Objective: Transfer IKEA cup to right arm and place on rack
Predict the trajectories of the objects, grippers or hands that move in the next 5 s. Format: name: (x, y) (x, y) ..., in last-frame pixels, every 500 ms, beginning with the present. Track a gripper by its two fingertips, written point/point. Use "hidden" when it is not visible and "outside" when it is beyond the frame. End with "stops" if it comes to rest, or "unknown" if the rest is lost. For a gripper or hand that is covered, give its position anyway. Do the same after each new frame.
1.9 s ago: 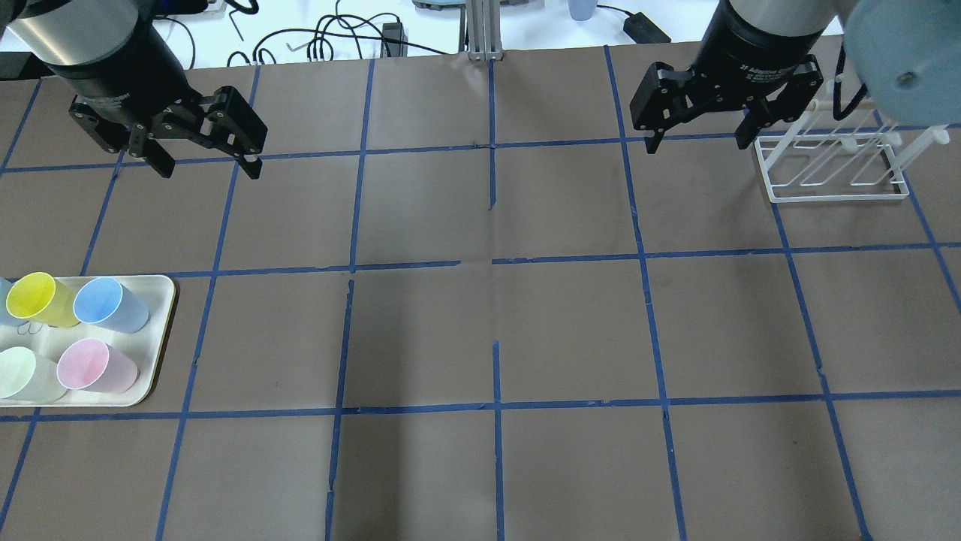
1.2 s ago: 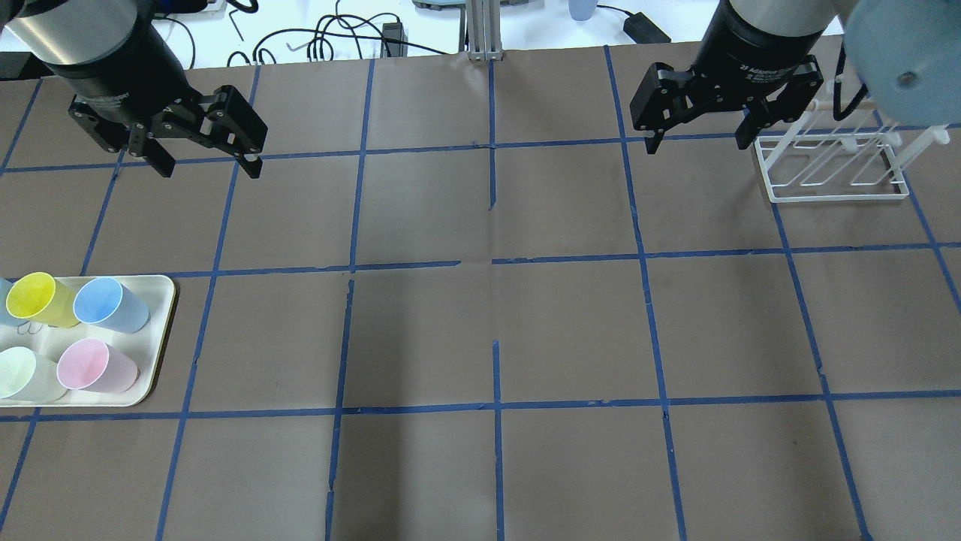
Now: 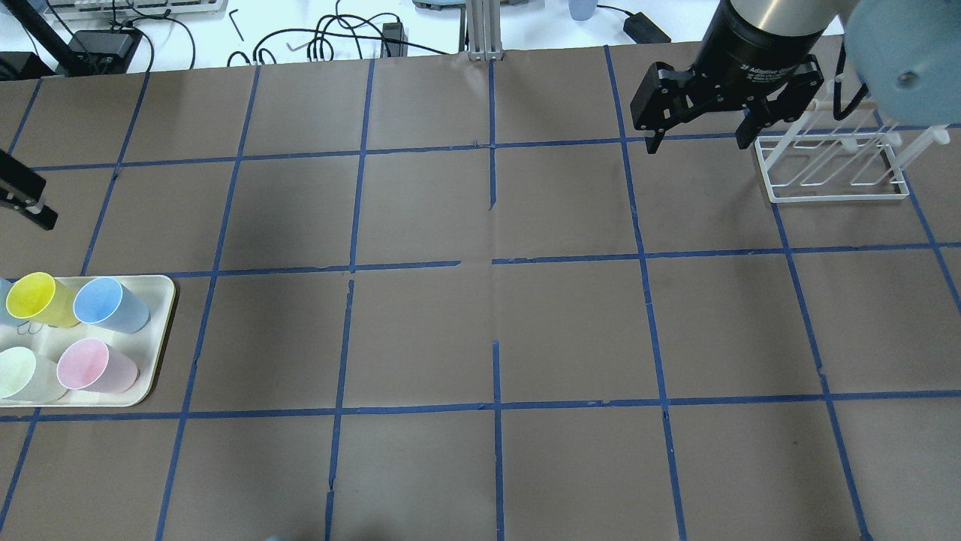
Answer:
robot's left gripper: outside/(46, 229) outside outside outside stops

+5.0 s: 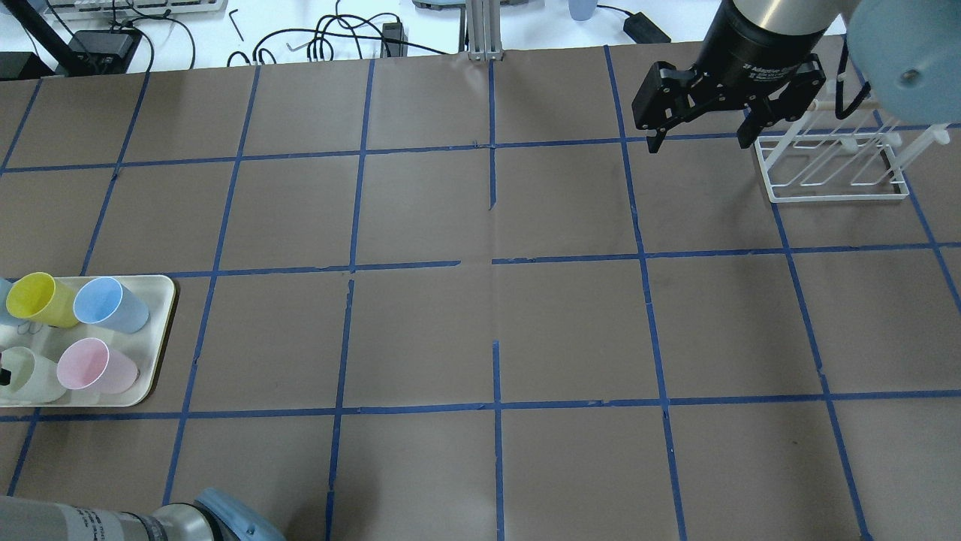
white plastic cup: (27, 376) (24, 377) hidden hidden hidden (17, 288) (193, 212) (362, 135) (475, 90) (527, 87) (564, 99)
robot's left gripper: outside outside outside outside outside outside (146, 240)/(146, 239) (351, 162)/(350, 160) (471, 120)/(471, 118) (509, 127)/(509, 125) (553, 138)/(553, 136)
robot's right gripper: (654, 146)/(737, 142) (654, 146)/(737, 143) (654, 146)/(737, 143) (653, 145)/(737, 142) (654, 145)/(737, 142) (655, 144)/(738, 141) (681, 136)/(767, 137) (736, 114)/(821, 128) (793, 101)/(868, 134) (831, 90)/(883, 152) (811, 71)/(843, 163)

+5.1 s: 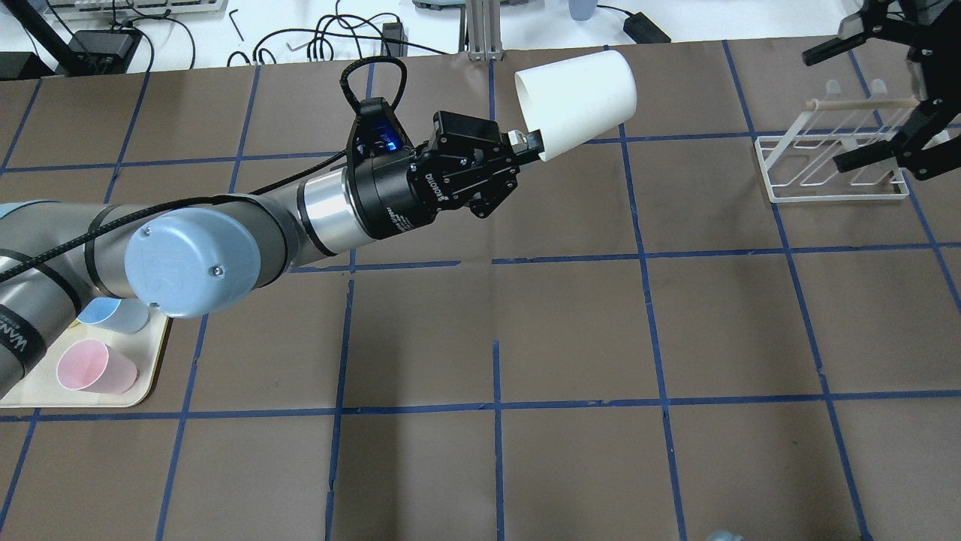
robot's left gripper: (559, 140)/(558, 138) (565, 147)/(565, 145) (568, 150)/(567, 148) (568, 150)/(568, 148) (568, 148)/(568, 146) (568, 147)/(567, 145) (568, 147)/(567, 146) (567, 147)/(567, 146) (567, 147)/(567, 146) (568, 149)/(567, 146) (569, 162)/(563, 133)
robot's right gripper: (805, 62)/(834, 161) (765, 37)/(784, 144) (697, 57)/(720, 162) (668, 51)/(689, 157) (625, 55)/(650, 159) (613, 47)/(637, 151) (611, 46)/(634, 150) (590, 47)/(616, 150) (587, 52)/(611, 147) (583, 66)/(602, 139) (584, 67)/(603, 139)

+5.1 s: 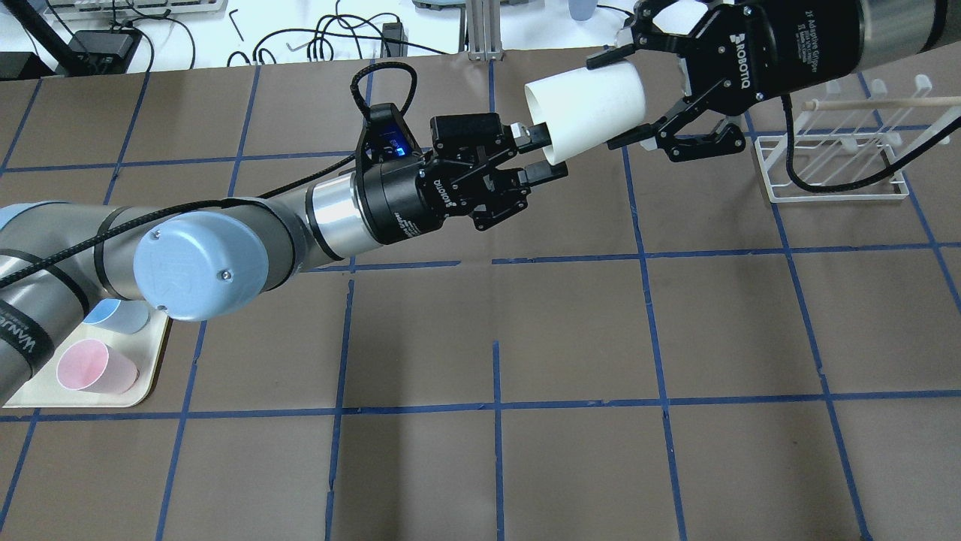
white plastic cup: (586, 110) (633, 118) (722, 141) (812, 150) (867, 141) (867, 121) (868, 107) (859, 118) (846, 128) (843, 141) (838, 162)
robot's left gripper: (569, 163)/(562, 132) (555, 162)/(543, 115) (498, 165)/(487, 110) (449, 151)/(447, 90) (372, 183)/(403, 132) (250, 193)/(311, 169) (201, 171)/(278, 169) (189, 170)/(268, 166) stops
robot's right gripper: (585, 67)/(604, 139) (624, 73)/(644, 138) (712, 110)/(748, 160) (797, 131)/(849, 155) (863, 126)/(923, 132) (851, 100)/(903, 98) (851, 98)/(898, 92) (842, 110)/(885, 104) (830, 122)/(872, 116) (828, 123)/(875, 116) (834, 117)/(887, 110)

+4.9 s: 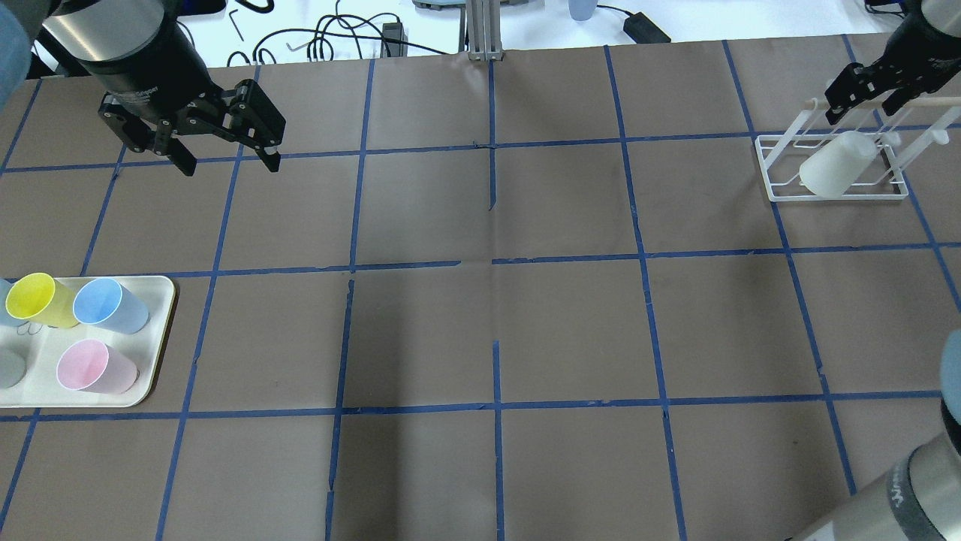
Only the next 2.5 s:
robot's right gripper: (830, 119)/(883, 111) (851, 114)/(909, 107) (881, 129)/(946, 126) (859, 167)/(931, 169) (772, 150)/(845, 147) (683, 118)/(763, 110)

